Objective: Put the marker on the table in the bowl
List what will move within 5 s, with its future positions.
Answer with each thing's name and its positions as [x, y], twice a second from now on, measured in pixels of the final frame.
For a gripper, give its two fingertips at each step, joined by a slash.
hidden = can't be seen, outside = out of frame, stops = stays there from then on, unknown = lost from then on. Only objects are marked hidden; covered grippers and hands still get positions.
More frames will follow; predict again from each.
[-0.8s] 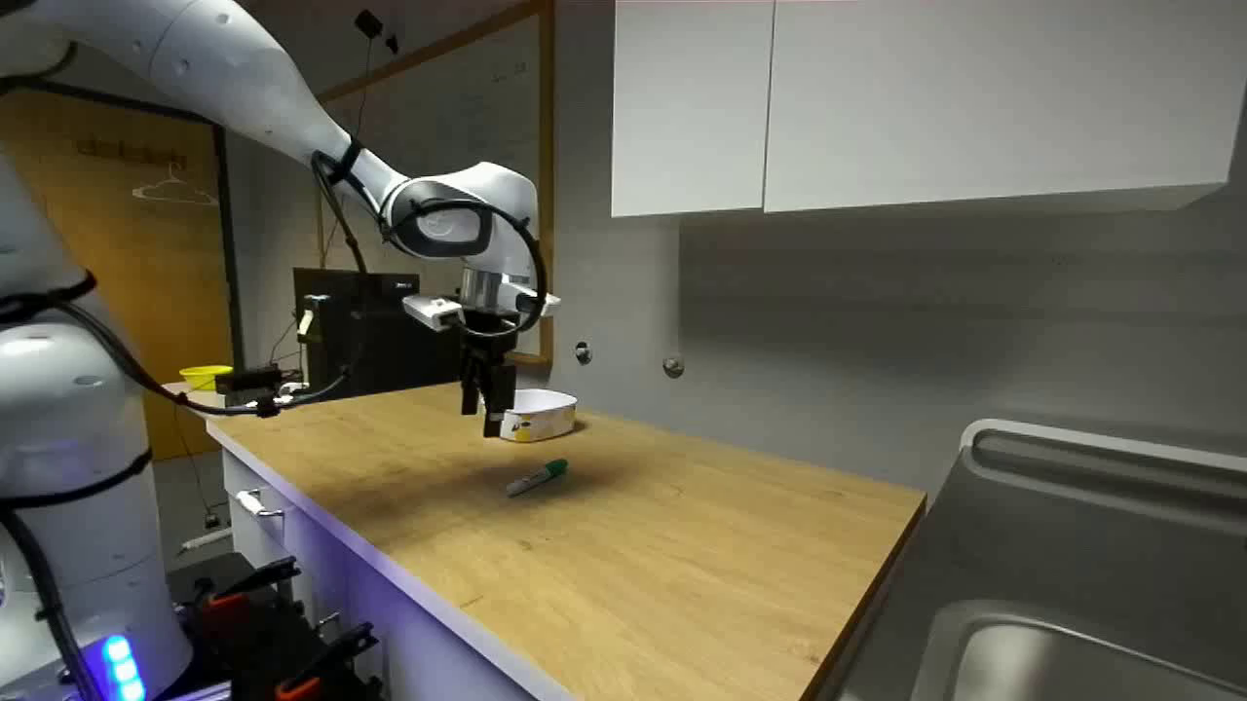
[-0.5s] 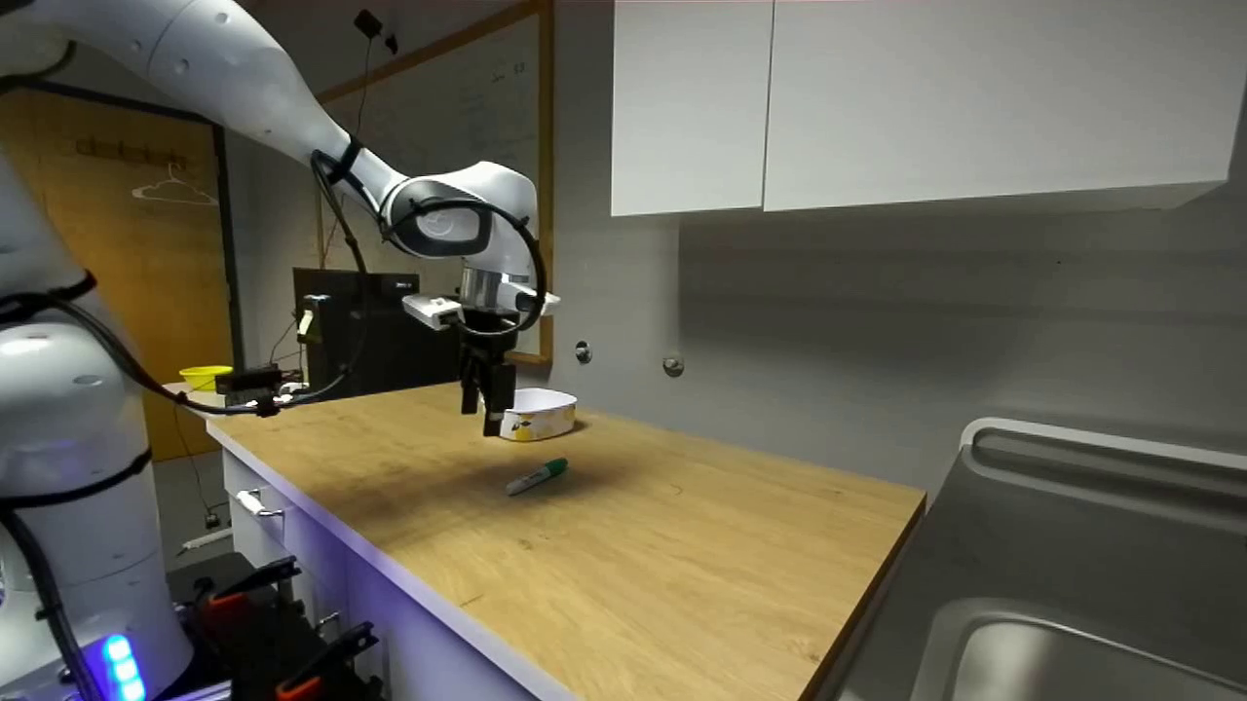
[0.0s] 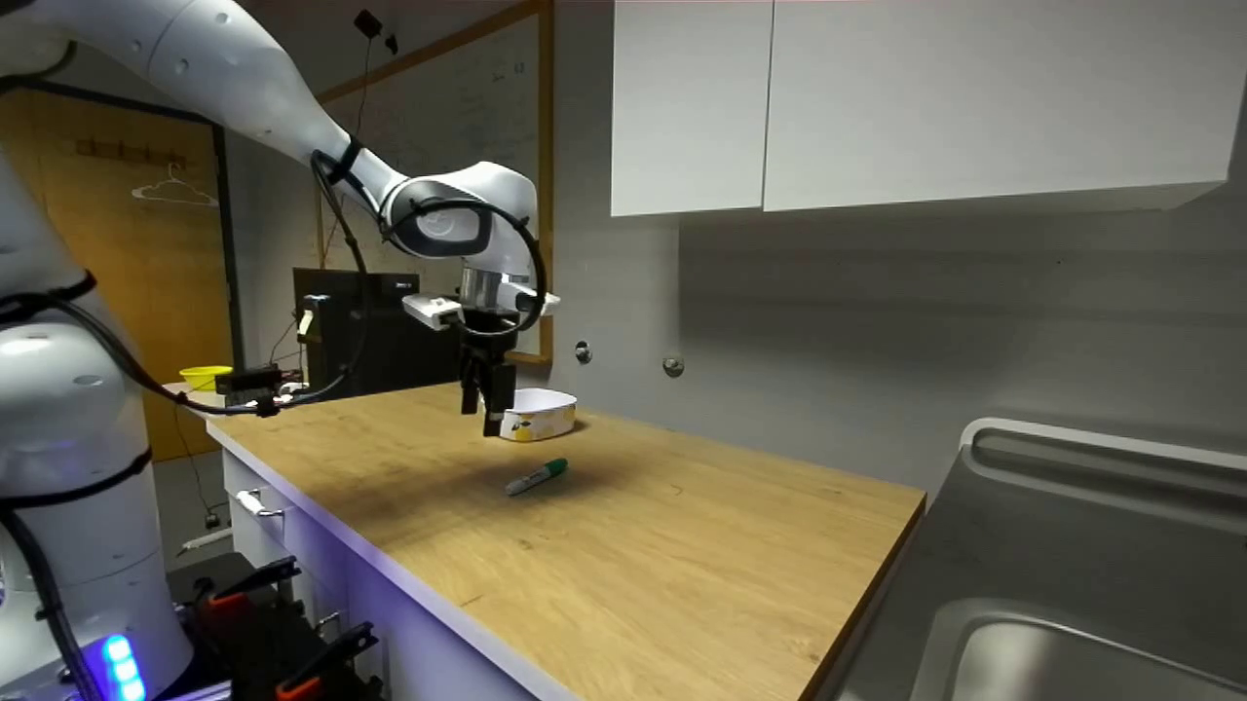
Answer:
green-capped marker: [538, 477] [538, 477] [538, 477] [538, 477] [541, 477] [546, 476] [556, 478] [566, 481] [567, 475] [558, 435] [533, 401]
gripper: [492, 435]/[470, 414] [505, 433]/[479, 416] [524, 444]/[490, 437] [534, 478]/[498, 469] [562, 484]/[525, 474] [570, 488]/[535, 478] [569, 494]/[540, 486] [562, 491]/[553, 488] [561, 487]/[554, 485] [552, 446]/[545, 444] [529, 406]/[523, 405]

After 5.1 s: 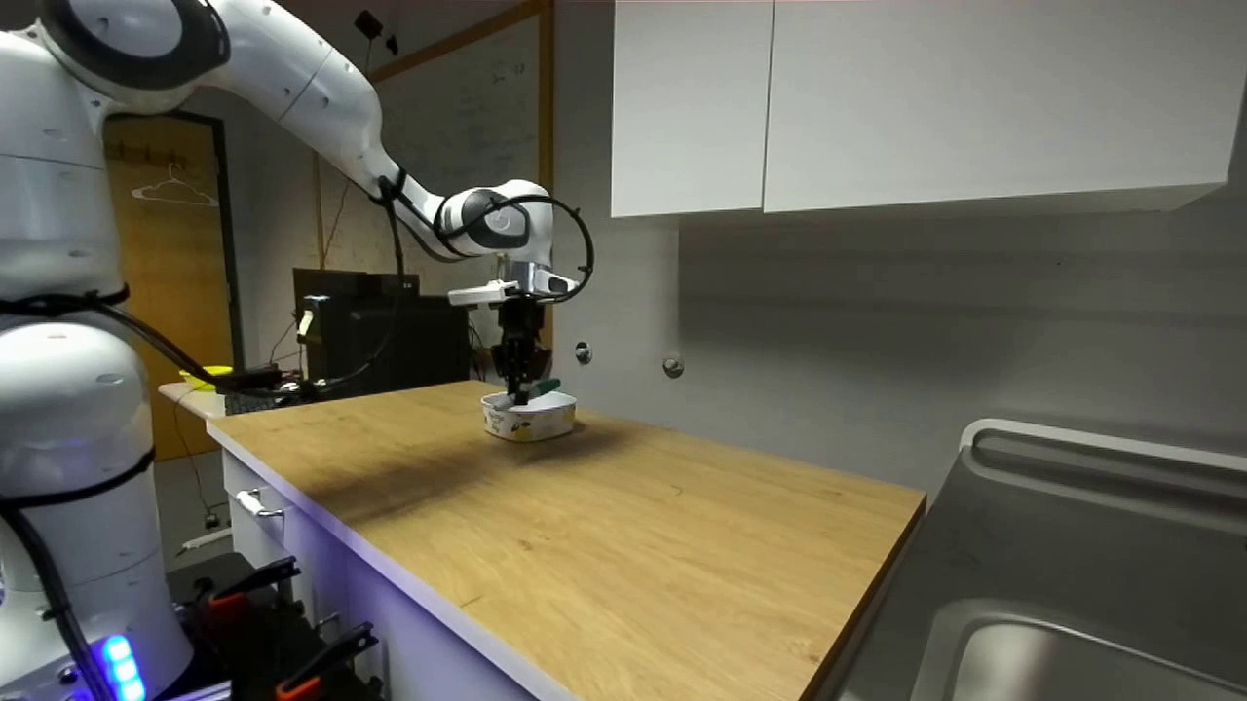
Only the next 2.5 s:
green-capped marker: [526, 393] [501, 390] [485, 384] [485, 376] [504, 384] [522, 393]
gripper: [521, 401]/[515, 401] [489, 396]/[482, 396] [480, 384]/[474, 384] [489, 375]/[482, 376] [510, 381]/[504, 382] [524, 396]/[518, 397]

